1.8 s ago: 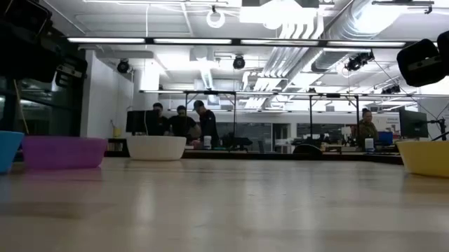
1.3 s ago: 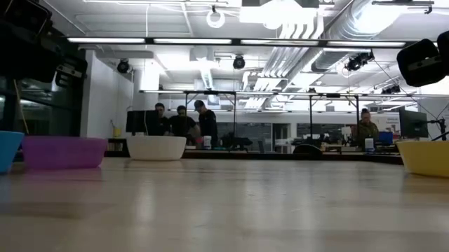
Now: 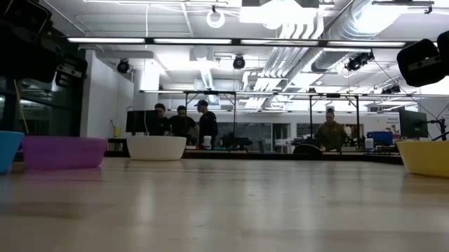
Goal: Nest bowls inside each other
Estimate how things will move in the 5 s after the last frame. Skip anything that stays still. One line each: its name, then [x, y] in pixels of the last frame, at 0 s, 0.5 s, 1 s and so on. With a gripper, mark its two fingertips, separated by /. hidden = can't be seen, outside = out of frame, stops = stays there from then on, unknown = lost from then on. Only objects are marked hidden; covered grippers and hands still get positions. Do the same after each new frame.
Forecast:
robot's left gripper: [60, 65]/[57, 64] [75, 58]/[73, 57] [105, 62]/[104, 61] [107, 62]/[107, 62] [93, 83]/[93, 83] [56, 84]/[54, 83] [1, 75]/outside [7, 95]/outside [27, 113]/outside [24, 116]/outside [37, 124]/[11, 122]

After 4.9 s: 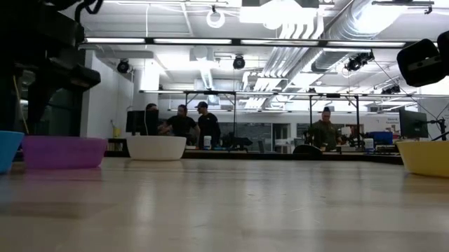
blue bowl: [6, 151] [4, 148] [1, 146] [1, 146] [1, 141] [0, 133] [46, 101] [91, 69] [147, 93] [171, 112] [171, 115]
robot's left gripper: [39, 121]/[14, 119] [33, 136]/[7, 134] [33, 136]/[7, 134] [24, 137]/outside [14, 135]/[10, 135] [2, 132]/[1, 132] [10, 93]/[10, 92] [127, 65]/[127, 65] [149, 82]/[149, 82] [159, 102]/[159, 102] [155, 104]/[155, 104]

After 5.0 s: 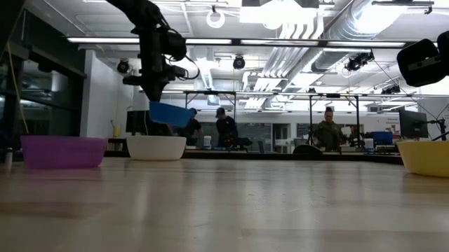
blue bowl: [171, 114] [163, 128] hidden hidden hidden hidden hidden hidden hidden hidden hidden
robot's left gripper: [155, 103]/[155, 103] [148, 119]/[148, 119] [145, 134]/[145, 134] [143, 140]/[144, 139] [143, 140]/[146, 139] [148, 135]/[152, 134] [146, 132]/[150, 131] [142, 114]/[146, 112] [144, 105]/[146, 103] [136, 105]/[138, 103] [104, 112]/[105, 110]

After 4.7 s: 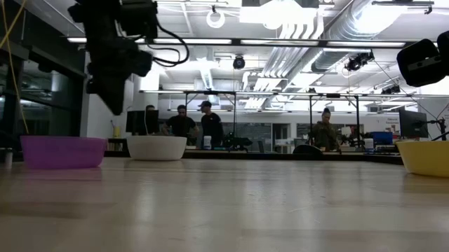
robot's left gripper: [120, 110]/[122, 108] [97, 114]/[98, 112] [92, 120]/[91, 119] [89, 121]/[87, 120] [90, 122]/[87, 119] [86, 134]/[83, 134] [85, 135]/[82, 135] [101, 123]/[96, 123] [110, 134]/[103, 134] [114, 135]/[106, 136] [110, 139]/[102, 139]

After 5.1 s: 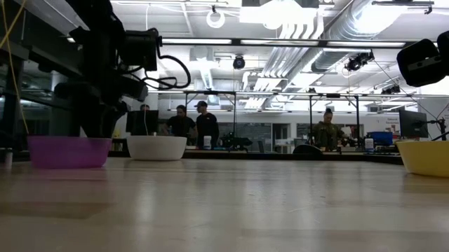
purple bowl: [69, 152] [68, 152] [67, 152] [70, 151] [81, 148] [92, 145] [123, 121] [148, 109] [163, 116] [163, 125] [159, 138]
robot's left gripper: [109, 142]/[101, 142] [108, 143]/[102, 144] [108, 140]/[105, 140] [108, 140]/[106, 140] [107, 140]/[106, 140] [107, 138]/[107, 138] [135, 99]/[135, 99] [138, 98]/[138, 98] [151, 106]/[151, 106] [148, 116]/[148, 116] [146, 127]/[146, 127]

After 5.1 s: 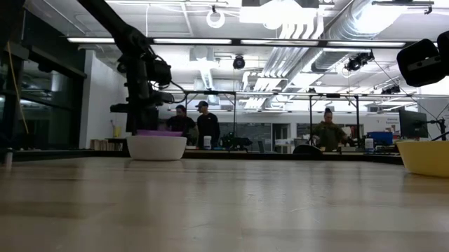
robot's left gripper: [145, 129]/[145, 129] [144, 132]/[147, 132] [149, 130]/[154, 129] [147, 107]/[152, 105] [154, 92]/[159, 90] [161, 85]/[165, 83] [149, 94]/[150, 92] [127, 119]/[121, 117] [104, 143]/[96, 141] [92, 151]/[84, 150] [84, 141]/[72, 140]

